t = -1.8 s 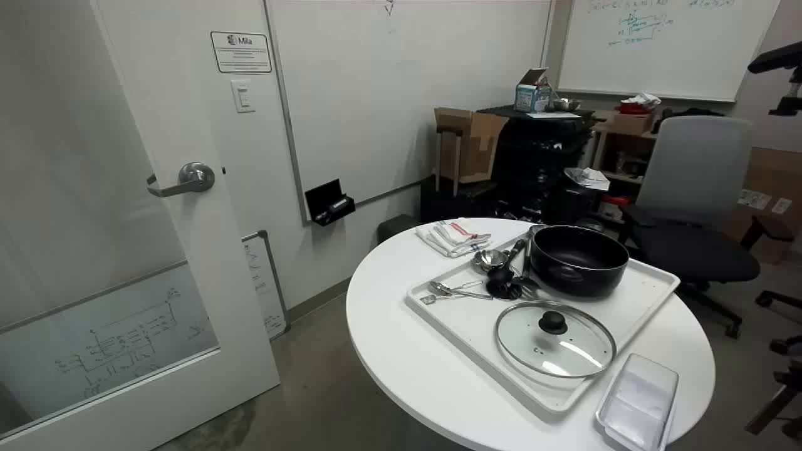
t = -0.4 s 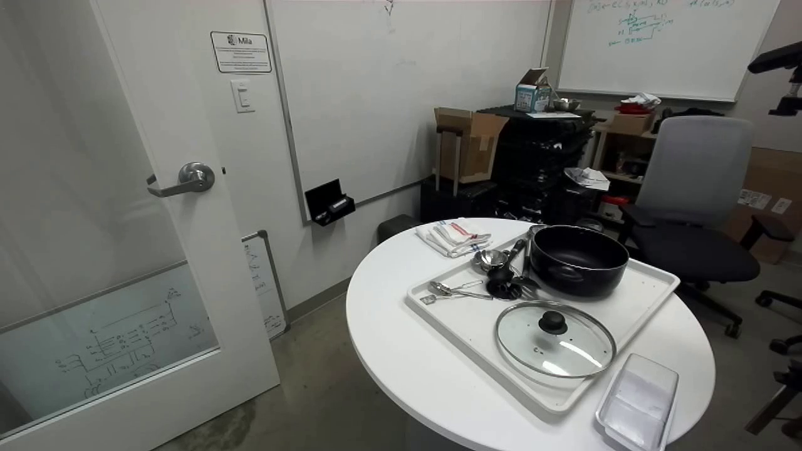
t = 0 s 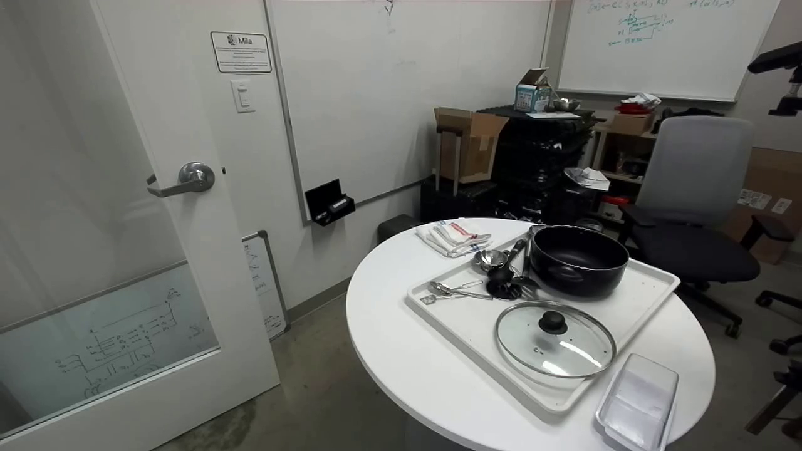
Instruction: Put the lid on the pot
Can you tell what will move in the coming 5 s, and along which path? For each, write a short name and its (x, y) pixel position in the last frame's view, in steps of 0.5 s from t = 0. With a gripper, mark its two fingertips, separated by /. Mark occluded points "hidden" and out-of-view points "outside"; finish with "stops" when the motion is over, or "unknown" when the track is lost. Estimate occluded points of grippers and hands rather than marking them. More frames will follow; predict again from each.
gripper: outside (772, 154)/(783, 173) (704, 203)/(714, 226) (652, 242)/(661, 267) (615, 268)/(624, 293) (585, 279)/(593, 305) (562, 286)/(571, 312) (562, 302)/(573, 328) (556, 300)/(567, 327) (553, 303)/(564, 330) (554, 311)/(564, 332)

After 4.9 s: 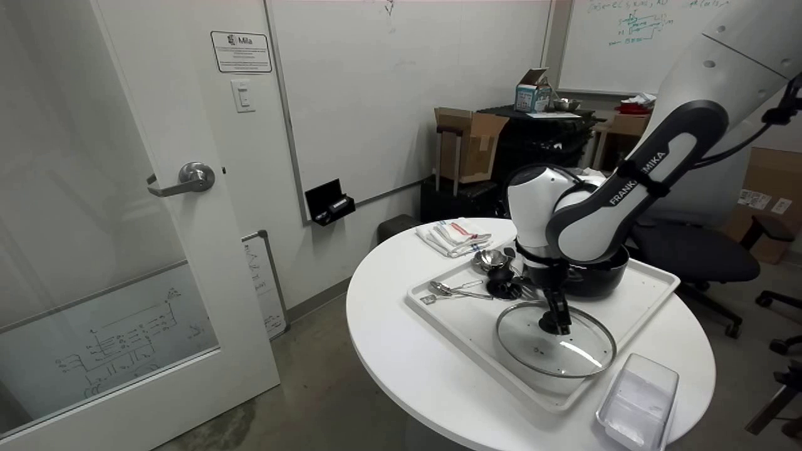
glass lid with black knob: (555, 338) (556, 338) (556, 337) (558, 332) (563, 316) (567, 301) (572, 283) (576, 260) (580, 237) (585, 226) (585, 230)
gripper: (554, 309)/(564, 333) (555, 314)/(561, 328) (555, 314)/(561, 328) (557, 309)/(564, 322) (564, 299)/(573, 312) (568, 281)/(576, 294) (574, 259)/(580, 271) (581, 236)/(582, 246) (589, 213)/(585, 221) (597, 209)/(589, 216) (598, 215)/(588, 221)

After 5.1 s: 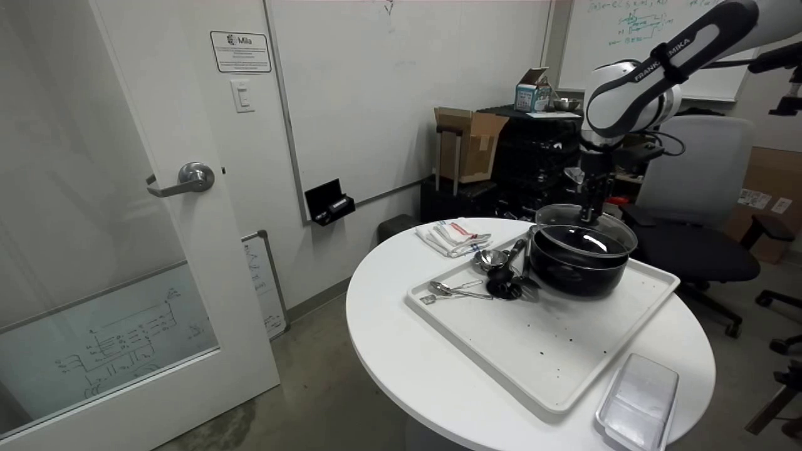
glass lid with black knob: (585, 231) (582, 233) (580, 237) (579, 240) (579, 242) stops
gripper: (598, 216)/(587, 221) (594, 218)/(582, 222) (591, 223)/(579, 228) (592, 226)/(580, 231) (592, 230)/(579, 234) (591, 230)/(579, 235) (591, 231)/(579, 235) (591, 231)/(579, 236) (592, 233)/(579, 237) (592, 234)/(579, 238) (595, 223)/(571, 230)

